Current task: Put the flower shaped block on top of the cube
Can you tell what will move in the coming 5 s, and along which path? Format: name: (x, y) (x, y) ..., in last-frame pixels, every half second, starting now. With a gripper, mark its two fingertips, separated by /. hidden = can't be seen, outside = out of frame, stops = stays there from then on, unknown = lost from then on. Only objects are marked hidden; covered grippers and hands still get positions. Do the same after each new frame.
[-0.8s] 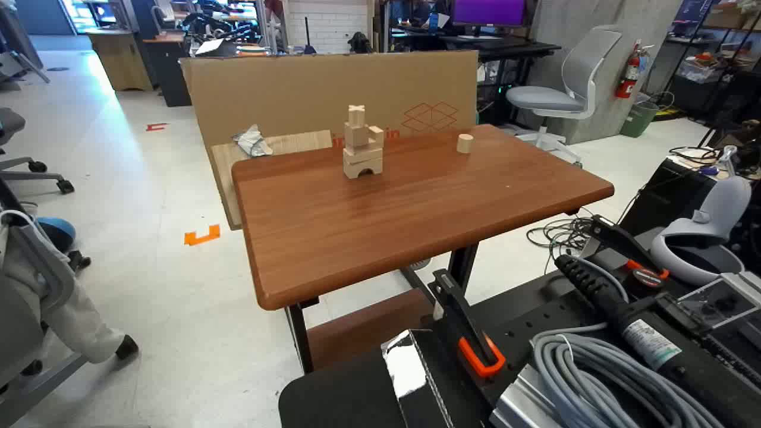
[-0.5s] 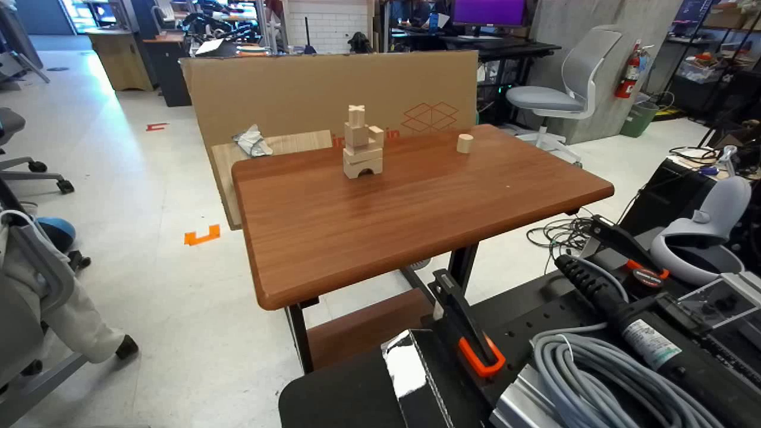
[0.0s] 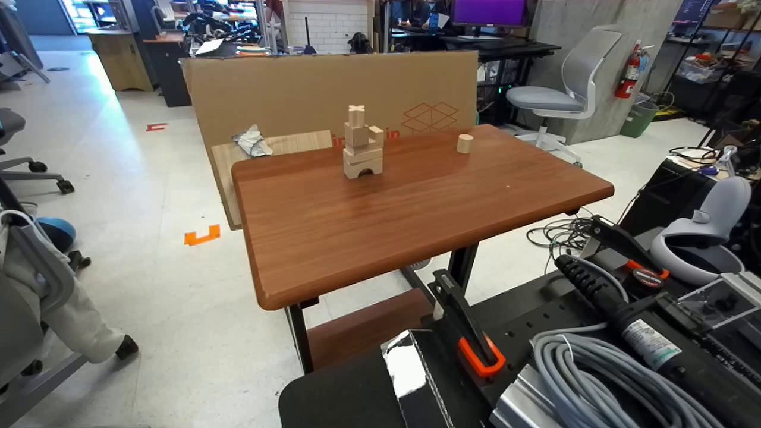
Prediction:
flower-shaped wooden block: (357, 115) (357, 115) (357, 115) (357, 115) (357, 115) (357, 115) (357, 106) (358, 97) (358, 87) (417, 87) (468, 91)
gripper: outside (453, 6)/(395, 6) (427, 58)/(374, 57) (409, 83)/(357, 82) (397, 96)/(343, 95) (387, 101)/(332, 100) (364, 113)/(334, 113) (350, 110)/(334, 110) (367, 86)/(351, 86) (445, 68)/(431, 68) (478, 90)/(465, 89)

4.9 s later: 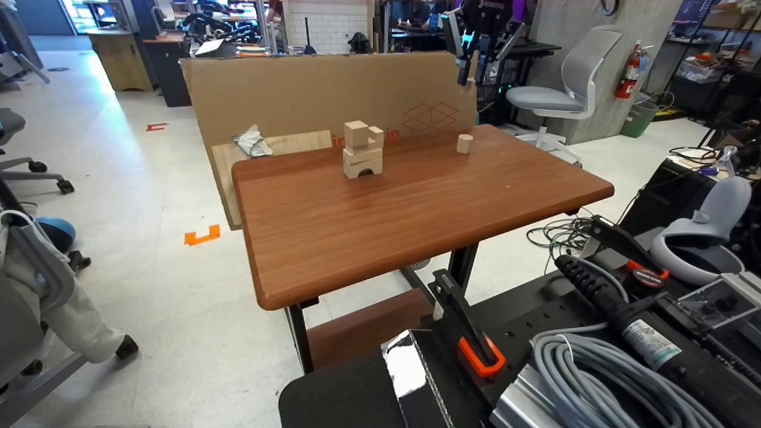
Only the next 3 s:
flower-shaped wooden block: (468, 88) (466, 109) (464, 124) (465, 129) stops
gripper: (476, 86)/(463, 85) (475, 109)/(462, 108) (472, 124)/(461, 124) (473, 129)/(461, 129) (474, 130)/(461, 130) (485, 127)/(452, 126) (484, 69)/(440, 67)

